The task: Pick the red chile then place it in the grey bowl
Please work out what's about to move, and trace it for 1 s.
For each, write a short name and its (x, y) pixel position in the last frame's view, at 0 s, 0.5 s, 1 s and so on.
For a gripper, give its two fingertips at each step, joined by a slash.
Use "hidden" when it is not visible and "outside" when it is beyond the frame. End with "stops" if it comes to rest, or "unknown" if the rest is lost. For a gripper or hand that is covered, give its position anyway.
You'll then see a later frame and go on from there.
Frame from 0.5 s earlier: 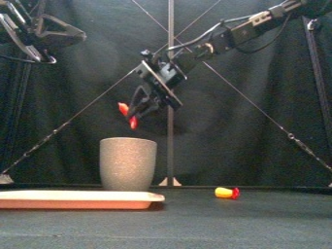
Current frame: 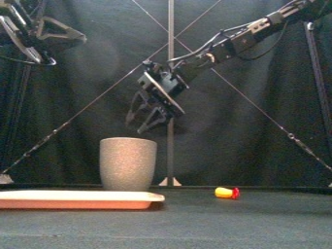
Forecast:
right gripper: (127, 125)/(139, 132) (154, 40)/(157, 57) (221, 13)/(213, 31)

